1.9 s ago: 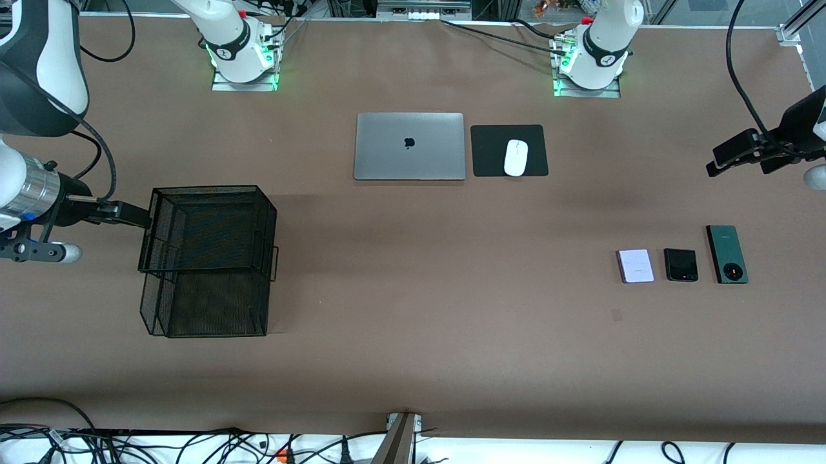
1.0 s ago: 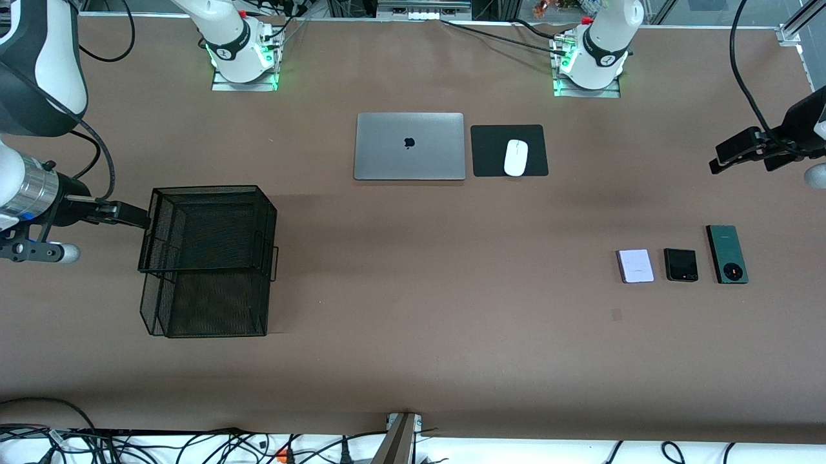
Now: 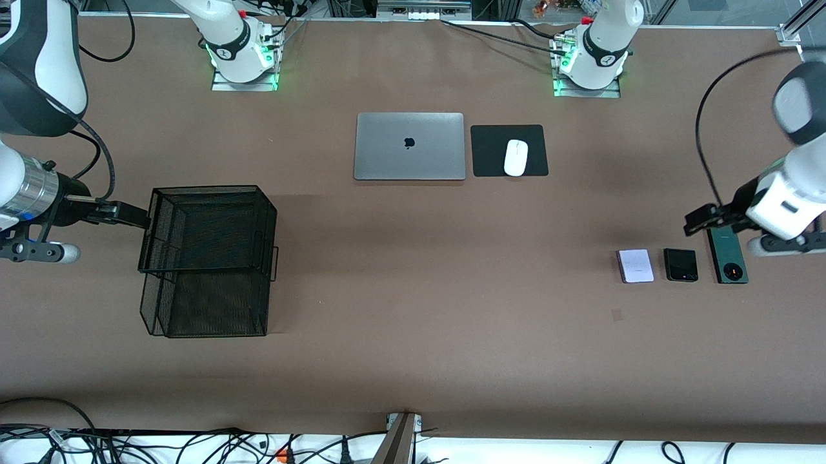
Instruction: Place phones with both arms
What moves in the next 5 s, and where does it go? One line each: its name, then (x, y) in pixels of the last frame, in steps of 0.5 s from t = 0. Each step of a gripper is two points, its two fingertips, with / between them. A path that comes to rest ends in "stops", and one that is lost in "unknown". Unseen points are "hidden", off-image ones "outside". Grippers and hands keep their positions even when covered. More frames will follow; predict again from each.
lavender folded phone: (635, 266) (635, 266) (635, 266) (635, 266) (635, 266) (635, 266) (637, 271) (607, 287) (495, 267) hidden (391, 243)
robot's left gripper: (688, 230)/(732, 227) (661, 257)/(700, 255) (632, 263)/(666, 262) (623, 269)/(656, 267) (620, 271)/(652, 270) (620, 272)/(650, 270) (623, 277)/(650, 275) (591, 295)/(620, 291) (483, 274)/(511, 264) (418, 261)/(447, 252) (374, 246)/(403, 244)

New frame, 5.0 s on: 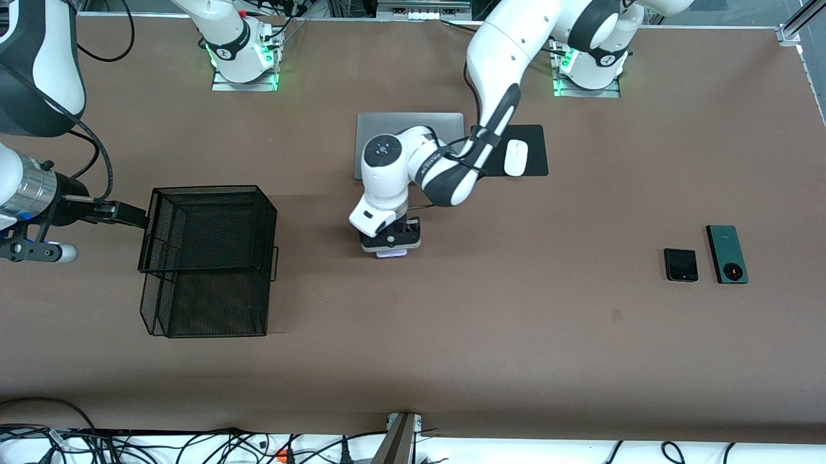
robot's left gripper: (375, 246)/(405, 243) (375, 252)/(404, 250) (383, 265)/(418, 261) (477, 278)/(514, 271) (589, 275)/(628, 272) (652, 271)/(690, 270) (678, 259)/(716, 260) (671, 258)/(705, 259) (668, 263)/(702, 265) (664, 269)/(698, 271) (665, 271)/(695, 273)
robot's right gripper: (100, 220)/(145, 225) (100, 220)/(145, 225) (99, 219)/(144, 225) (145, 221)/(192, 224) (295, 242)/(336, 244) (363, 246)/(399, 243) (369, 253)/(402, 247) (372, 257)/(405, 251) (376, 254)/(409, 247) (379, 254)/(411, 248) (371, 261)/(400, 257)

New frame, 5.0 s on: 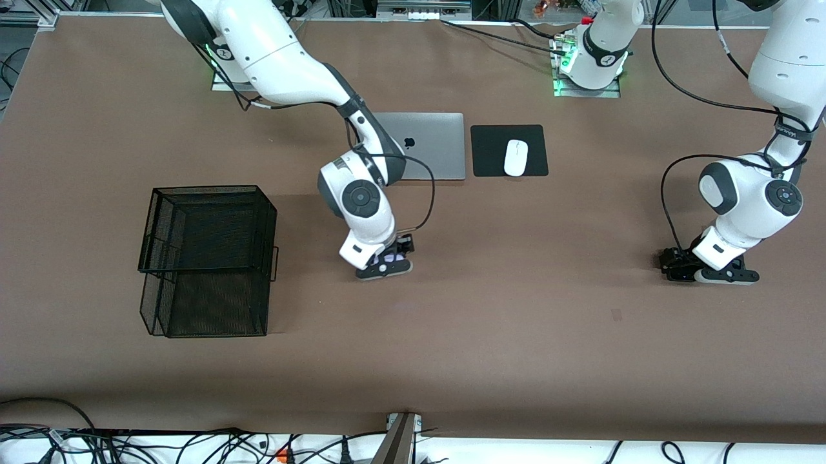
lavender folded phone: (387, 254) (275, 258) (224, 240) (177, 222) (178, 224) (179, 227) stops
black folded phone: (680, 264) (679, 267) (645, 278) (609, 290) (528, 275) (453, 262) (431, 255) (408, 248) (392, 242) stops
robot's left gripper: (665, 271)/(696, 272) (665, 274)/(693, 275) (660, 284)/(689, 285) (594, 298)/(623, 295) (510, 283)/(537, 274) (433, 269)/(461, 262) (385, 256)/(414, 255) (377, 246)/(404, 247) (375, 249)/(408, 249) (392, 267)/(428, 264) (492, 274)/(530, 269)
robot's right gripper: (374, 260)/(402, 255) (258, 256)/(295, 257) (152, 225)/(189, 227) (161, 225)/(194, 226) (168, 230)/(198, 228) (166, 232)/(196, 231) (157, 235)/(191, 235) (148, 244)/(184, 243) (144, 240)/(182, 239) (147, 237)/(186, 239) (216, 225)/(257, 231)

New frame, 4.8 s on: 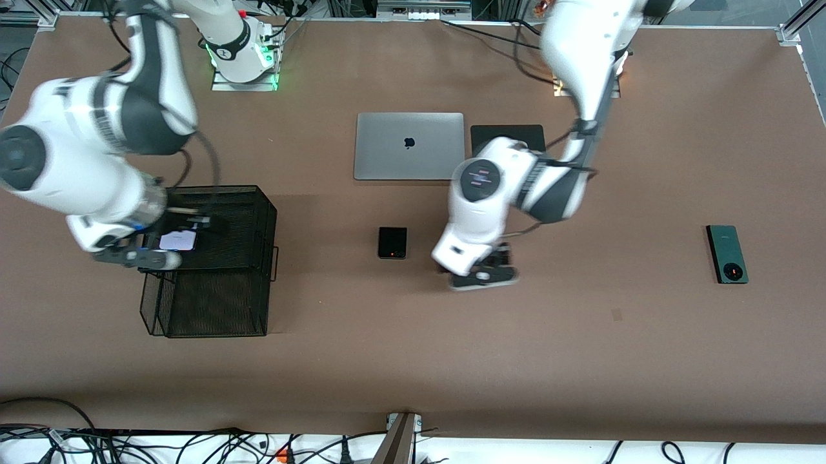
black folded phone: (392, 242) (392, 242) (392, 242) (392, 242) (392, 242) (392, 242) (392, 242) (386, 246) (329, 255) (226, 274) (191, 293)
robot's left gripper: (451, 274)/(489, 269) (569, 275)/(609, 272) (670, 271)/(710, 273) (718, 258)/(758, 260) (721, 249)/(758, 251) (717, 257)/(750, 257) (715, 256)/(748, 256) (714, 254)/(746, 253) (714, 257)/(745, 254) (713, 262)/(738, 259) (704, 267)/(729, 264)
robot's right gripper: (182, 229)/(223, 233) (289, 228)/(329, 235) (364, 247)/(400, 249) (372, 249)/(406, 246) (376, 247)/(408, 240) (376, 246)/(408, 240) (377, 245)/(408, 239) (380, 248)/(407, 242) (318, 268)/(351, 266) (191, 280)/(230, 281) (171, 298)/(206, 295)

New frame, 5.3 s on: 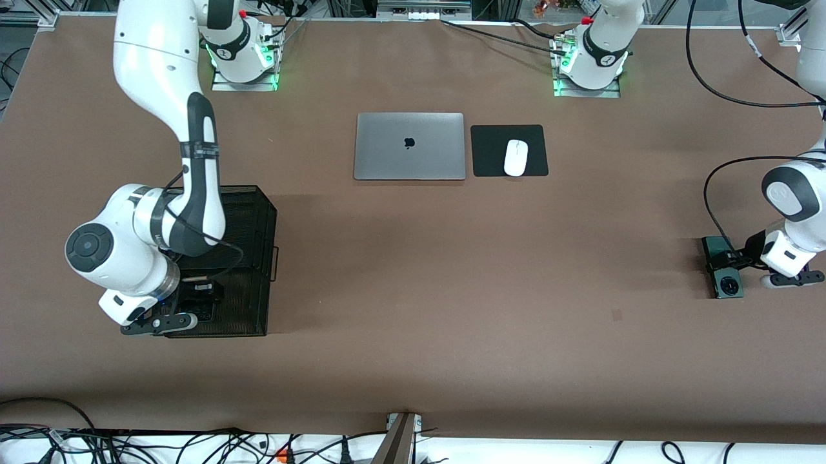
dark green smartphone: (723, 267) (665, 283) (575, 283) (493, 267) (438, 264) (403, 259) stops
robot's left gripper: (709, 269)/(734, 267) (668, 288)/(693, 283) (557, 285)/(584, 284) (469, 262)/(497, 258) (414, 263)/(442, 258) (386, 260)/(414, 258) (384, 257)/(411, 256) (379, 263)/(413, 262) (435, 290)/(473, 283) (540, 287)/(585, 281) (648, 259)/(700, 257)
robot's right gripper: (182, 305)/(215, 301) (191, 298)/(222, 294) (187, 295)/(223, 291) (169, 306)/(207, 301) (150, 300)/(189, 295) (145, 288)/(184, 284) (149, 279)/(187, 280) (155, 278)/(194, 278) (236, 259)/(276, 259) (348, 256)/(387, 255) (374, 257)/(408, 253)

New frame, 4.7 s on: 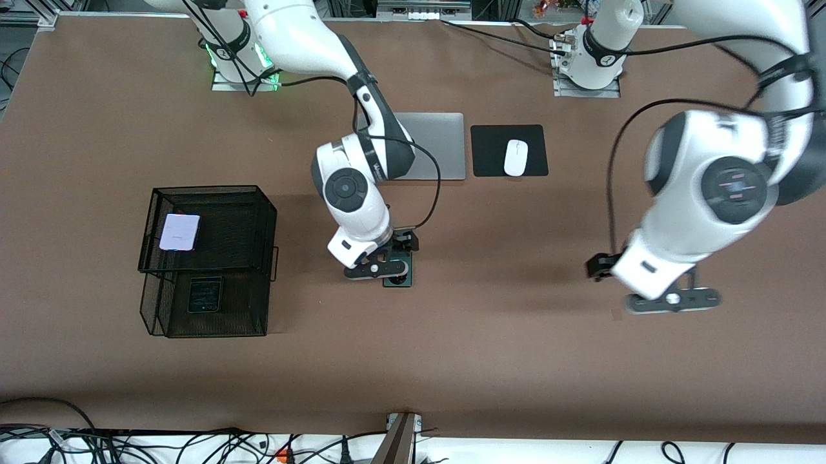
dark green smartphone: (398, 256) (398, 256) (398, 256) (398, 257) (398, 258) (399, 259) (391, 263) (354, 275) (279, 264) (196, 232) (217, 218)
robot's left gripper: (600, 275)/(648, 272) (684, 238)/(738, 237) (705, 217)/(761, 217) (711, 213)/(765, 213) (707, 193)/(760, 196) (709, 175)/(763, 179) (691, 174)/(744, 179) stops
robot's right gripper: (371, 256)/(407, 253) (375, 255)/(409, 251) (380, 256)/(413, 250) (381, 256)/(413, 250) (382, 257)/(414, 248) (384, 258)/(412, 249) (384, 259)/(411, 250) (349, 272)/(379, 265) (241, 264)/(278, 262) (178, 226)/(212, 226) (205, 211)/(238, 211)

